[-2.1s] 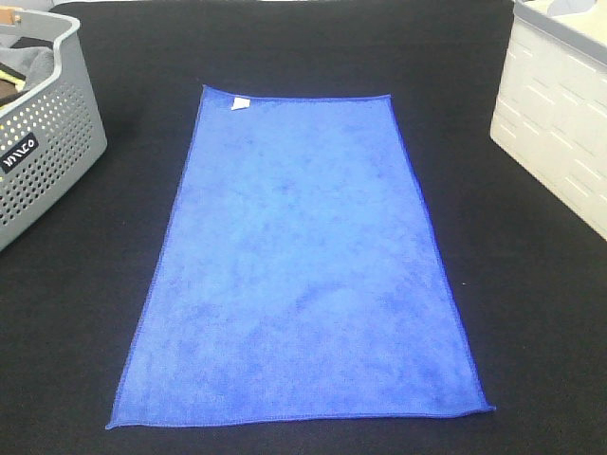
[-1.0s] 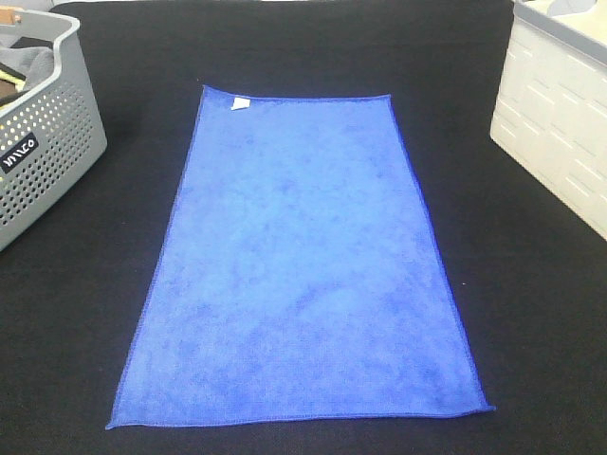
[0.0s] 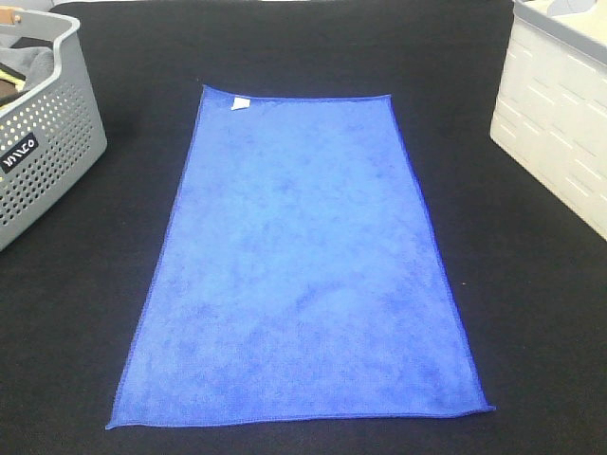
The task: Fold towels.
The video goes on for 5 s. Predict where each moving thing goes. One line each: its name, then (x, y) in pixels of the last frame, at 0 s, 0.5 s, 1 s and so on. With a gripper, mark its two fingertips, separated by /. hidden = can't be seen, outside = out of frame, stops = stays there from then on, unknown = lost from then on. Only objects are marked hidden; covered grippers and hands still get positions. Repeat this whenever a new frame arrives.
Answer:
left gripper: outside outside outside outside outside outside (83, 317)/(40, 345) (105, 330)/(66, 358) (127, 343)/(99, 366) (146, 354)/(130, 369) (165, 364)/(161, 372)
right gripper: outside outside outside outside outside outside (477, 300)/(543, 324) (457, 327)/(520, 351) (440, 342)/(488, 362) (429, 347)/(456, 360) (418, 352)/(424, 358)

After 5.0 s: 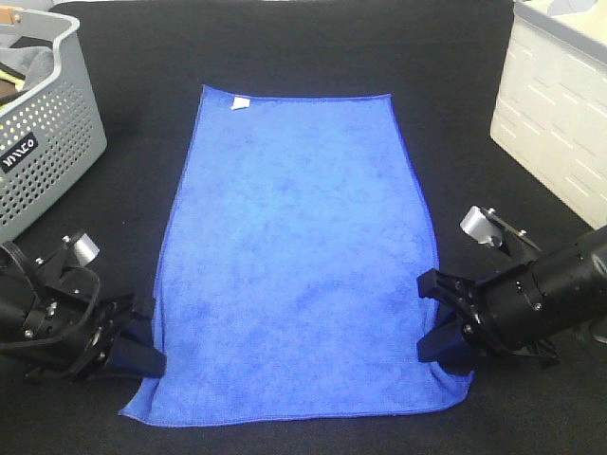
blue towel: (297, 266) (296, 283) (294, 298) (293, 293) (293, 243) (296, 206) (296, 181) stops
left gripper: (165, 364)/(161, 372) (141, 401)/(137, 412) (119, 433)/(114, 444) (110, 415)/(105, 424) (148, 269)/(144, 277) (184, 145)/(180, 150) (202, 94)/(199, 99) (217, 91)/(196, 99) (227, 102)/(188, 110) (206, 161)/(170, 173) (168, 199)/(127, 215)
right gripper: (418, 352)/(424, 358) (435, 380)/(441, 388) (451, 411)/(458, 420) (454, 405)/(460, 414) (414, 240)/(418, 246) (384, 148)/(389, 152) (376, 110)/(381, 114) (372, 114)/(383, 121) (372, 117)/(417, 129) (376, 136)/(426, 153) (409, 179)/(457, 203)

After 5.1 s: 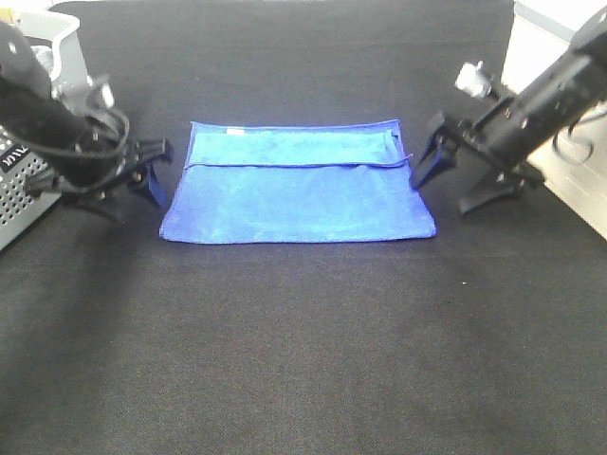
blue towel: (298, 185) (298, 185) (299, 186) (298, 197) (294, 228) (292, 233) (292, 203) stops
left gripper: (163, 204)/(121, 220) (190, 208)/(140, 227) (204, 216)/(173, 227) (191, 237)/(184, 239) (165, 269)/(158, 271) (152, 249)/(146, 252) (170, 184)/(164, 188) (189, 184)/(163, 193) (193, 192)/(144, 206) (185, 196)/(128, 213) (188, 199)/(139, 216)
right gripper: (414, 185)/(461, 209) (400, 194)/(447, 214) (393, 207)/(423, 220) (408, 230)/(413, 233) (427, 259)/(432, 263) (435, 245)/(440, 248) (421, 183)/(426, 186) (406, 175)/(427, 190) (404, 176)/(442, 200) (408, 174)/(453, 198) (408, 174)/(453, 198)

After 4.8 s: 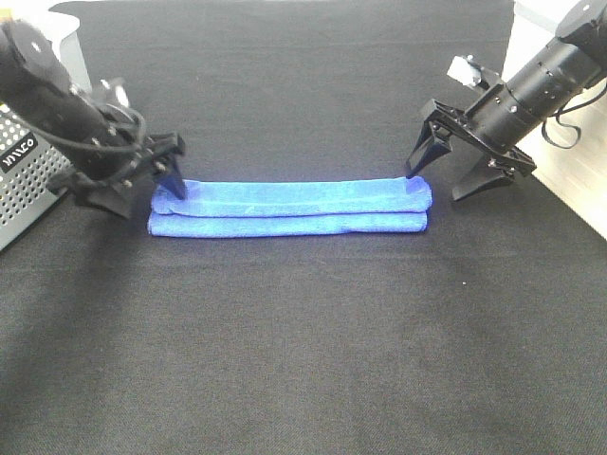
blue towel: (290, 208) (291, 208) (293, 208) (257, 195) (264, 188) (288, 201) (292, 204) stops
left gripper: (183, 195)/(129, 215) (195, 205)/(154, 216) (188, 206)/(174, 210) (148, 159)/(141, 162) (204, 123)/(196, 128) (306, 165)/(293, 171) (334, 135)/(299, 155) (295, 49)/(255, 77) (248, 12)/(215, 42) (239, 17)/(206, 46) (230, 32)/(196, 55)
right gripper: (408, 174)/(453, 198) (408, 174)/(453, 198) (408, 174)/(453, 198) (405, 172)/(450, 197) (403, 171)/(448, 196) (402, 170)/(448, 196) (387, 159)/(432, 187) (329, 124)/(372, 159) (249, 121)/(294, 161) (274, 153)/(316, 188) (311, 151)/(354, 180)

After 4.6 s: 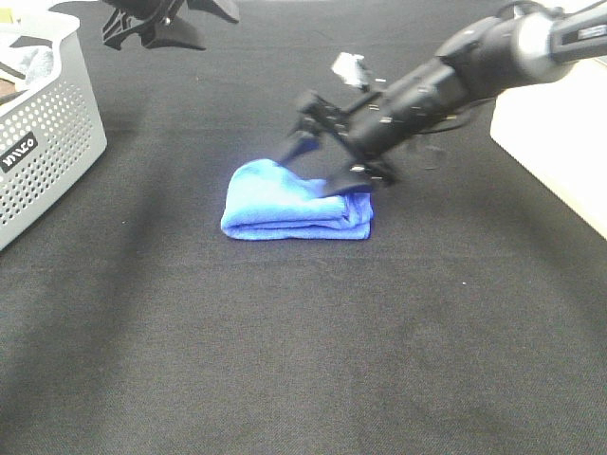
left gripper: (238, 19)/(205, 47) (228, 36)/(194, 57) (218, 52)/(183, 66) (163, 24)/(123, 33) outside outside outside outside outside outside outside
right gripper: (283, 160)/(323, 193) (318, 149)/(362, 176) (354, 138)/(400, 159) (409, 102)/(469, 119) (493, 118)/(552, 145) outside outside outside outside outside outside

